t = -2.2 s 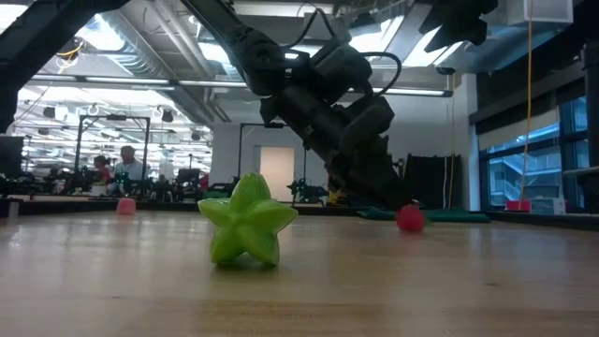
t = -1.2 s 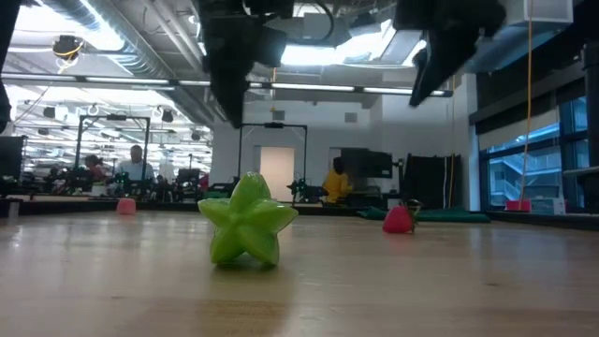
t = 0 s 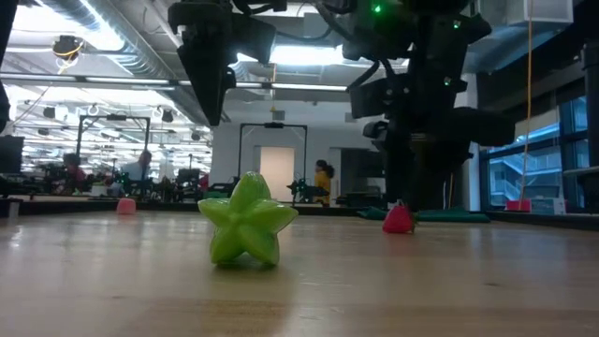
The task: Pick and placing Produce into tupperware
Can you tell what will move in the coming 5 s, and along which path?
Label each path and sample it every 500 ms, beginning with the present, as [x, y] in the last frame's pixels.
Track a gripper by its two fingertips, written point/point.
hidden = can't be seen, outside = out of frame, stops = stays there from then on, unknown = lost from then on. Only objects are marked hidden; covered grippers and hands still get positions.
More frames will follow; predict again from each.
red toy strawberry: [400, 219] [400, 219] [407, 220] [423, 207] [476, 104] hidden hidden hidden hidden hidden hidden
robot's left gripper: [215, 126]/[212, 119] [216, 126]/[212, 119] [216, 126]/[212, 119] [216, 126]/[212, 119] [218, 125]/[213, 119] [233, 125]/[227, 119] [235, 127]/[230, 121] [235, 127]/[230, 121] stops
robot's right gripper: [413, 209]/[391, 201] [414, 235]/[393, 225] [412, 237]/[396, 228] [430, 223]/[417, 218] [498, 79]/[492, 92] outside outside outside outside [470, 13]/[482, 33] [420, 49]/[434, 55]

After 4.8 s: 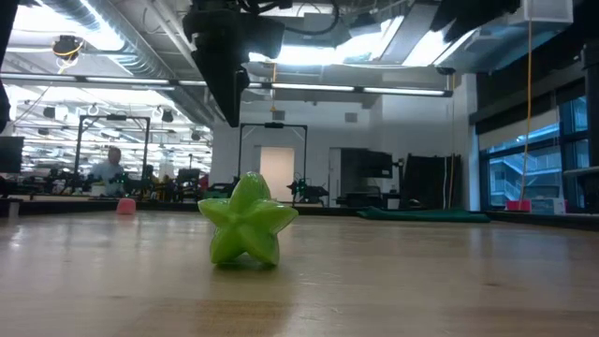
small pink toy fruit: [126, 206] [126, 206] [126, 206] [126, 206] [126, 206] [126, 206] [126, 206] [126, 206] [126, 206] [128, 206] [200, 167]
robot's left gripper: [236, 127]/[231, 118] [201, 129]/[207, 126] [163, 159]/[173, 164] [164, 195]/[174, 205] [162, 192]/[171, 203] [137, 193]/[150, 203] [132, 190]/[147, 197] [123, 193]/[138, 197] [123, 210]/[137, 215] [123, 214]/[130, 217] [142, 197]/[149, 197]
robot's right gripper: [434, 31]/[447, 41] [411, 68]/[428, 72] [395, 69]/[409, 74] [394, 70]/[408, 74] [394, 76]/[408, 78] [391, 76]/[407, 78] [382, 67]/[397, 73] stops

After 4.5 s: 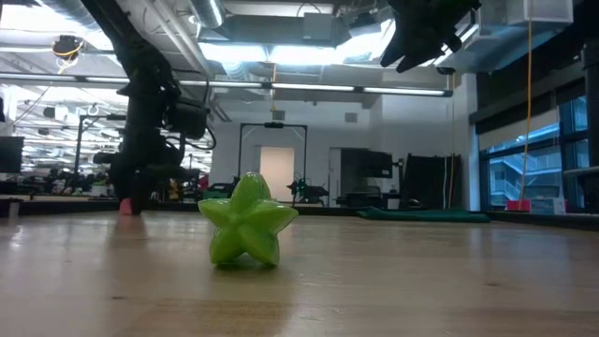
small pink toy fruit: [128, 206] [200, 167] [271, 127] [340, 129] [382, 183] [391, 214] [393, 222] stops
robot's left gripper: [123, 214]/[130, 217] [142, 197]/[149, 197] [277, 99]/[281, 91] [354, 123]/[359, 112] [395, 202]/[402, 196] [392, 209]/[402, 203] [368, 192]/[379, 183] [285, 121]/[287, 113] [260, 129]/[260, 123] [257, 133]/[257, 128] [257, 133]/[257, 128]
robot's right gripper: [382, 67]/[396, 73] [381, 67]/[396, 73] [379, 64]/[394, 71] [405, 67]/[418, 79] [436, 76]/[449, 89] [437, 75]/[450, 88] [434, 73]/[442, 87] [410, 96]/[404, 109] [403, 101]/[395, 112] [388, 84]/[385, 101] [408, 172]/[392, 173]

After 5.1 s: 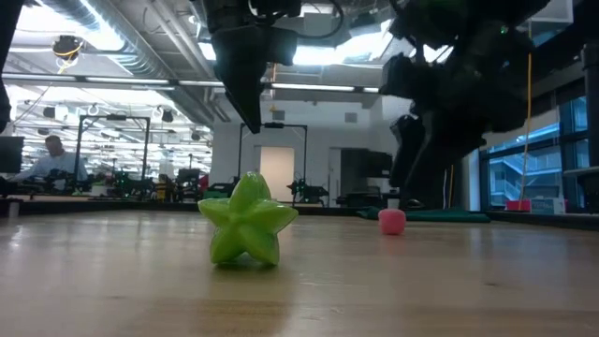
small pink toy fruit: [392, 222] [392, 222] [394, 222] [389, 179] [518, 41] hidden hidden hidden hidden hidden hidden
robot's right gripper: [410, 184]/[392, 184] [399, 226]/[382, 219] [400, 234]/[389, 230] [394, 197]/[388, 197] [515, 46]/[516, 59] outside outside outside [589, 6]/[588, 46] [450, 32]/[459, 52] [441, 38]/[452, 56]

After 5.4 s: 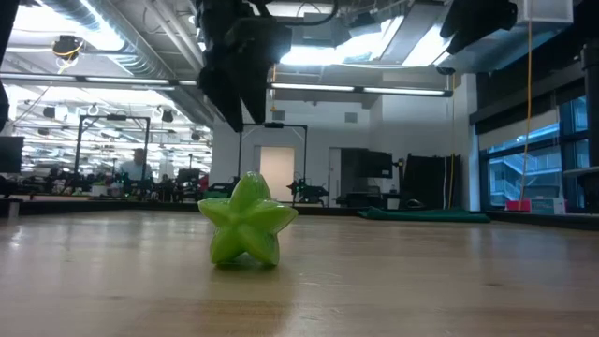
green toy starfruit: [247, 221] [247, 221] [247, 221] [247, 221] [247, 221] [235, 220] [230, 219] [232, 219] [229, 219] [213, 216] [267, 182]
robot's left gripper: [241, 132]/[260, 124] [185, 127]/[219, 121] [177, 111]/[228, 87] [244, 147]/[317, 100] [214, 193]/[306, 147] [201, 237]/[301, 200] [175, 273]/[277, 251] [178, 274]/[283, 255] [178, 270]/[273, 257] [185, 270]/[251, 262] [238, 222]/[284, 211]
robot's right gripper: [443, 38]/[449, 55] [453, 36]/[447, 51] [438, 20]/[428, 35] [438, 20]/[428, 35] [440, 23]/[429, 36] [441, 23]/[430, 37] [441, 23]/[430, 37] [441, 23]/[430, 37] [442, 24]/[430, 37] [450, 32]/[437, 43] [449, 32]/[437, 44]

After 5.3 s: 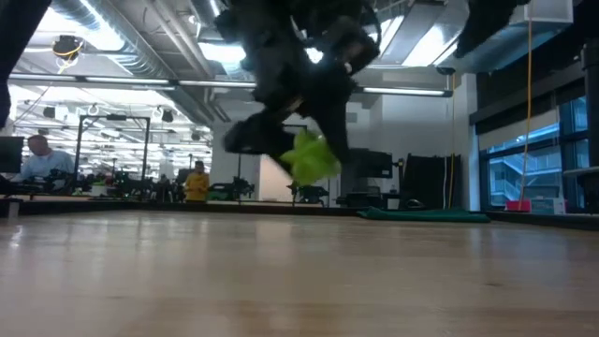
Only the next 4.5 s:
green toy starfruit: [311, 157] [361, 137] [376, 158] [384, 178] [388, 185] [404, 200] [424, 215] stops
robot's left gripper: [303, 190]/[338, 168] [371, 146]/[388, 126] [383, 170]/[400, 153] [390, 197]/[410, 182] [391, 196]/[410, 179] [390, 197]/[413, 177] [349, 116]/[367, 87] [232, 92]/[241, 78] [197, 81]/[197, 68] [195, 78]/[200, 65]
robot's right gripper: [457, 46]/[453, 57] [477, 65]/[486, 73] [471, 64]/[483, 72] [470, 64]/[482, 72] [470, 64]/[483, 72] [471, 64]/[483, 72] [450, 48]/[452, 58] [438, 38]/[435, 46] [439, 49]/[421, 56] [473, 122]/[409, 119]

